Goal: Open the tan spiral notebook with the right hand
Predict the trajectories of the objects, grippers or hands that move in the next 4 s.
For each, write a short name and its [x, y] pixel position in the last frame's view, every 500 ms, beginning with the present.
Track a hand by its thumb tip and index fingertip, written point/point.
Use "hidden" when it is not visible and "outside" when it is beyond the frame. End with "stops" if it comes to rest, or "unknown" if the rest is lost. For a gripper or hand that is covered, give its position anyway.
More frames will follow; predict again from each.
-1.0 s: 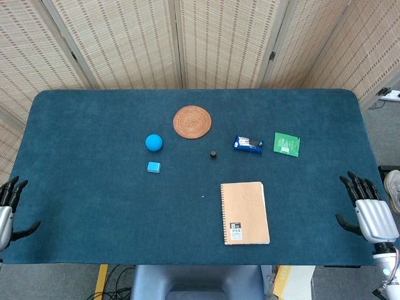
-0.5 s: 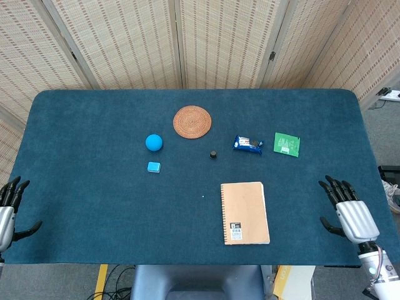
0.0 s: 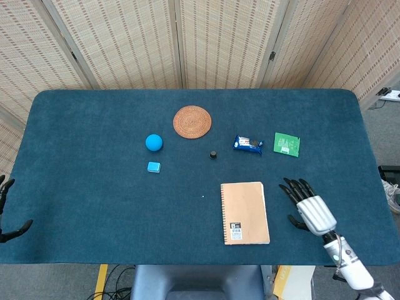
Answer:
tan spiral notebook: [244, 213] [244, 213] [244, 213] [243, 211] [235, 212] [224, 214] stops
left robot hand: [32, 221]/[14, 180] [26, 219]/[6, 179] [26, 219]/[5, 179] [23, 218]/[2, 178] [18, 217]/[0, 178] outside outside [25, 221]/[8, 181] [38, 224]/[21, 184]
right robot hand: [289, 216]/[280, 185] [270, 214]/[258, 186] [264, 214]/[252, 186] [256, 212]/[241, 182] [230, 206]/[213, 174] [201, 202]/[188, 174] [227, 196]/[216, 165] [301, 194]/[299, 158] [342, 205]/[350, 168]

